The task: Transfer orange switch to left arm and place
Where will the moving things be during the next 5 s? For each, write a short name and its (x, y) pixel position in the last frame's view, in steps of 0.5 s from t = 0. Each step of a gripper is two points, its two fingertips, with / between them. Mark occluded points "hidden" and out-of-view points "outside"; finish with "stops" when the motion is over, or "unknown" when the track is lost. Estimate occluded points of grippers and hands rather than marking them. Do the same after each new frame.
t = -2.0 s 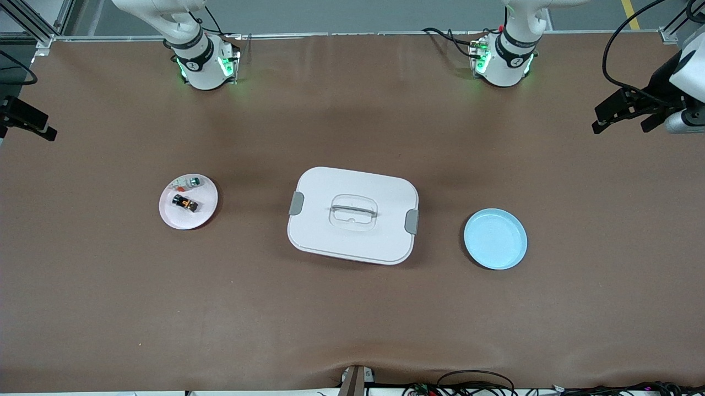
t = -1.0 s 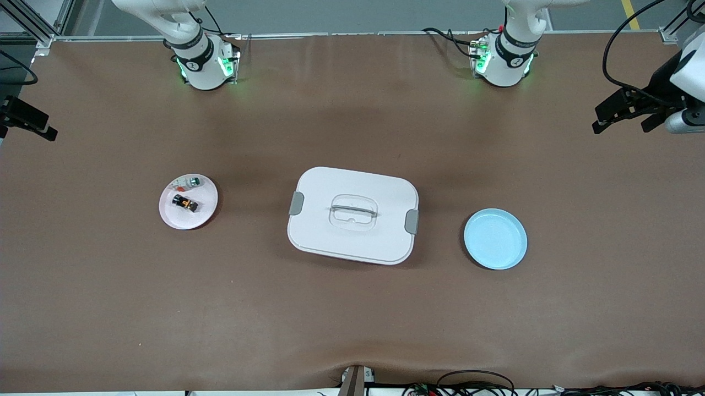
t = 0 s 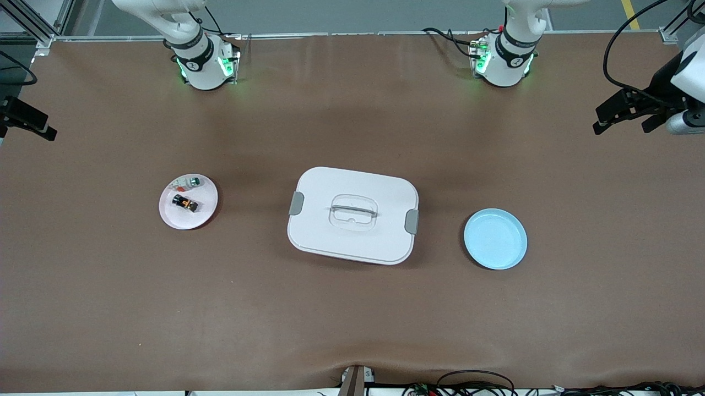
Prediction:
robot's right gripper: (6, 133)/(53, 136) (6, 133)/(53, 136) (7, 133)/(53, 137) (8, 134)/(54, 137) (22, 151)/(66, 154) (54, 165)/(90, 174) (103, 175)/(132, 190) (132, 186)/(158, 200) (148, 197)/(173, 210) (160, 200)/(185, 212) (166, 199)/(191, 211)

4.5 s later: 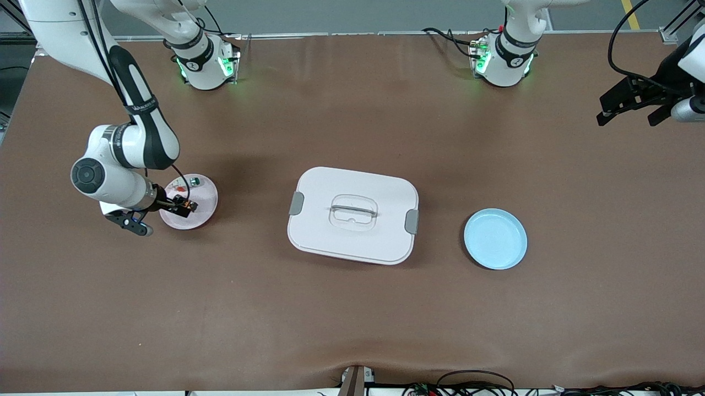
orange and black switch: (185, 204) (185, 204) (185, 204) (185, 204) (185, 204) (186, 204) (196, 206) (209, 205) (236, 199) (267, 188) (291, 176)
robot's left gripper: (601, 122)/(647, 122) (601, 122)/(648, 123) (601, 123)/(647, 123) (576, 116)/(616, 120) (550, 99)/(581, 110) (510, 81)/(530, 102) (427, 78)/(449, 103) (402, 72)/(418, 97) (376, 93)/(392, 111) (356, 87)/(374, 104) (336, 105)/(355, 118)
robot's right gripper: (161, 200)/(185, 212) (166, 199)/(191, 211) (169, 198)/(193, 209) (172, 198)/(196, 209) (176, 198)/(194, 206) (173, 195)/(191, 205) (185, 193)/(202, 206) (195, 188)/(211, 204) (231, 180)/(246, 199) (263, 169)/(276, 191) (290, 155)/(302, 179)

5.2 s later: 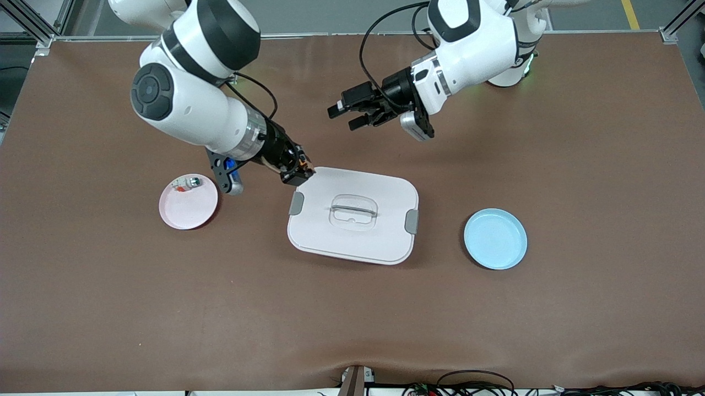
orange and black switch: (300, 171) (312, 166) (324, 160) (329, 157) (333, 154) (335, 154) (350, 154) (365, 153) (384, 161) (421, 196) (456, 214)
robot's left gripper: (330, 114)/(349, 125) (322, 125)/(341, 136) (323, 131)/(343, 142) (324, 137)/(343, 148) (325, 142)/(334, 147) (325, 142)/(334, 147) (330, 145)/(339, 150) (349, 134)/(359, 140) (369, 153)/(379, 158) (406, 192)/(416, 195) (444, 209)/(455, 211)
robot's right gripper: (298, 150)/(310, 174) (319, 144)/(329, 169) (325, 139)/(333, 165) (329, 136)/(337, 162) (334, 133)/(342, 160) (334, 134)/(342, 160) (328, 129)/(339, 164) (273, 133)/(289, 168) (197, 130)/(223, 158) (127, 133)/(158, 152) (87, 141)/(126, 149)

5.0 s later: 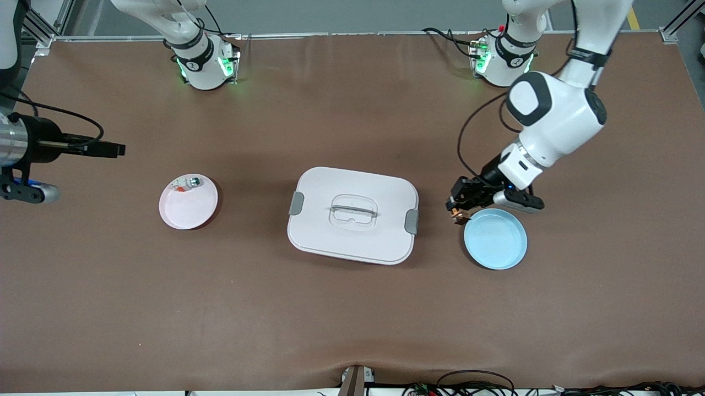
orange and black switch: (459, 215) (523, 209) (555, 192) (568, 181) (564, 182) (552, 190) (536, 200) (518, 211) (511, 214) (508, 221) (504, 227)
robot's left gripper: (448, 208)/(460, 211) (514, 203)/(528, 204) (543, 186)/(558, 184) (553, 177)/(567, 170) (553, 182)/(561, 170) (549, 197)/(549, 183) (538, 211)/(536, 197) (517, 219)/(515, 206) (509, 219)/(508, 206) (507, 226)/(505, 213) (499, 237)/(497, 225)
robot's right gripper: (83, 141)/(122, 149) (67, 144)/(109, 146) (75, 161)/(115, 164) (73, 163)/(113, 166) (64, 163)/(105, 166) (41, 156)/(84, 160) (34, 150)/(78, 155) (31, 146)/(76, 151) (16, 142)/(63, 148) stops

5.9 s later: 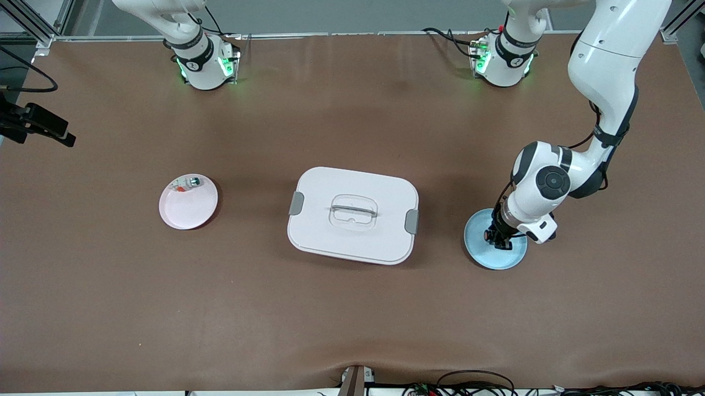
robot's left gripper: (492, 243)/(491, 231) (491, 243)/(490, 231) (496, 254)/(493, 227) (504, 250)/(509, 223) (508, 240)/(530, 221) (513, 230)/(545, 226) (530, 223)/(566, 222) (558, 220)/(598, 218) (573, 203)/(616, 201) (594, 176)/(639, 175) (602, 166)/(650, 165)

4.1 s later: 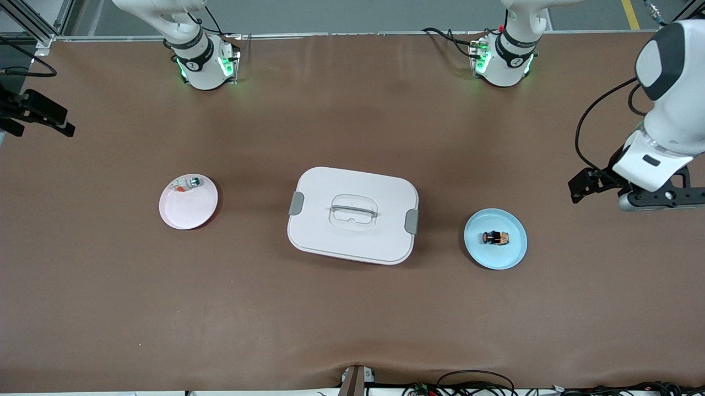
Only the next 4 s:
robot's left gripper: (576, 199)/(618, 197) (597, 172)/(643, 171) (603, 166)/(651, 165) (604, 161)/(652, 160) (602, 152)/(650, 151) (593, 142)/(639, 143) (590, 137)/(634, 138) (587, 127)/(631, 128) (587, 127)/(631, 128)

